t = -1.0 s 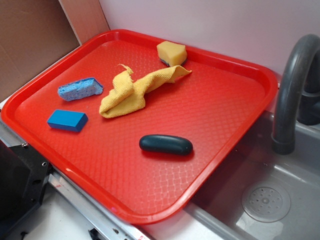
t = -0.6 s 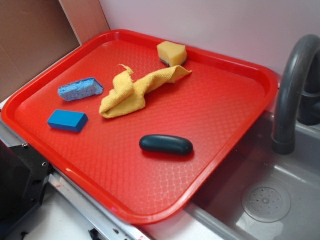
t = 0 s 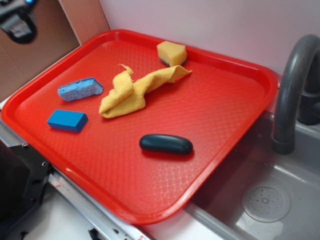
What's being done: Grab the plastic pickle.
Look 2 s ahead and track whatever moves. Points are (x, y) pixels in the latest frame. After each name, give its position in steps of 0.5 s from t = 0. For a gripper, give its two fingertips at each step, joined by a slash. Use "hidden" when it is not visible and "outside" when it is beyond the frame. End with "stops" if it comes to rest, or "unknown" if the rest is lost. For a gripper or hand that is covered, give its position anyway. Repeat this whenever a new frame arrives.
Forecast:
robot's right gripper: (45, 6)/(47, 33) (132, 53)/(118, 89) (168, 112)/(153, 145) (176, 138)/(164, 171) (176, 141)/(170, 165)

